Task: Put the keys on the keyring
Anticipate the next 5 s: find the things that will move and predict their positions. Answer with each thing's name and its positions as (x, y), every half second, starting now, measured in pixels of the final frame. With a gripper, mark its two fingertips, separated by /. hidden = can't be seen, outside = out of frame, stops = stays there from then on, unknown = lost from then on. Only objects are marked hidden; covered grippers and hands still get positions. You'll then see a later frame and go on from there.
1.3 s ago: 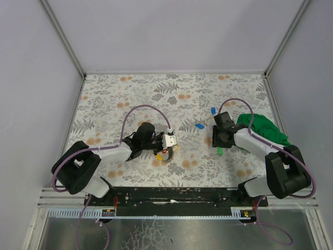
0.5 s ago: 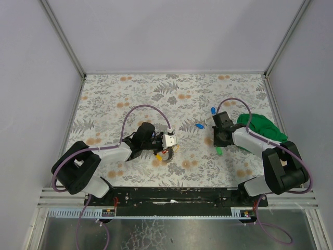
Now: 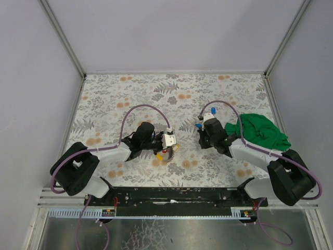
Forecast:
robot's right gripper: (200, 142)/(200, 142) (194, 140)/(194, 140) (192, 142)/(196, 141) (194, 148)/(202, 145) (188, 153)/(195, 150) (188, 136)/(189, 135) (190, 137)/(191, 137) (201, 148)/(203, 147) (197, 147)/(201, 146) (196, 148)/(198, 147) (197, 148)/(199, 147)

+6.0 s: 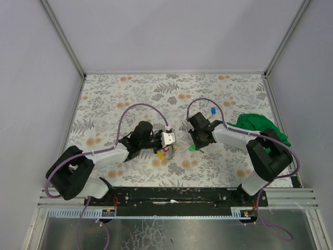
key with green tag: (195, 148) (195, 148) (194, 147) (192, 142) (185, 140) (182, 143) (183, 145) hidden (195, 145) (189, 143) (187, 141)
robot's right gripper: (197, 147)/(198, 147) (196, 147)/(198, 146) (197, 146)/(197, 146) (193, 139)/(193, 139) (186, 140)/(186, 140) (180, 146)/(180, 146) (180, 147)/(180, 147) (182, 134)/(182, 134) (195, 142)/(195, 142) (193, 145)/(193, 145) (188, 143)/(192, 140)

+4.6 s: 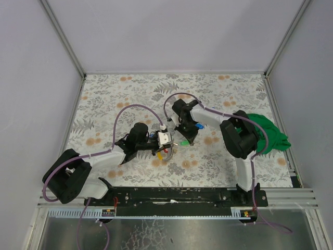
robot's right gripper: (191, 143)/(191, 143) (187, 141)/(192, 137) (189, 146)/(192, 142) (187, 141)/(191, 138) (187, 143)/(188, 142) (187, 141)/(189, 140) (186, 144)/(188, 142) (187, 144)/(189, 142) (188, 142)/(188, 142) (187, 143)/(187, 143) (184, 139)/(184, 139)

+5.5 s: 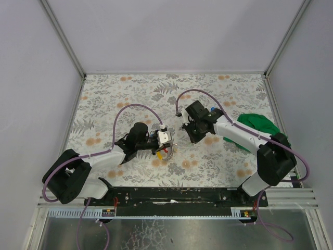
robot's right gripper: (192, 142)/(192, 142) (192, 146)/(192, 146) (185, 143)/(188, 141) (186, 143)/(189, 139) (187, 144)/(190, 141) (186, 141)/(187, 139) stops

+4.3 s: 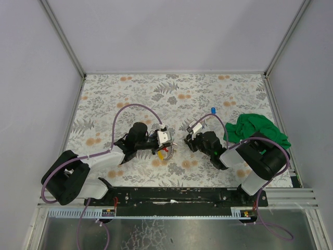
robot's left gripper: (171, 144)/(171, 144) (171, 144)/(171, 144) (171, 144)/(171, 144) (171, 145)/(171, 145) (172, 148)/(172, 148) (172, 151)/(172, 151) stops
robot's right gripper: (185, 140)/(186, 138) (186, 140)/(186, 139) (186, 140)/(186, 140) (181, 143)/(181, 143) (180, 150)/(180, 150) (179, 152)/(179, 152) stops

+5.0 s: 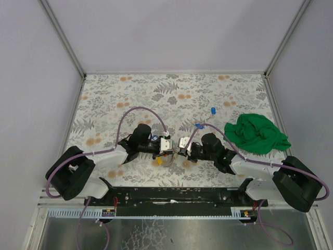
key with green tag: (174, 147) (174, 147) (174, 147) (174, 147) (174, 147) (174, 148) (174, 150) (174, 151) (175, 153) stops

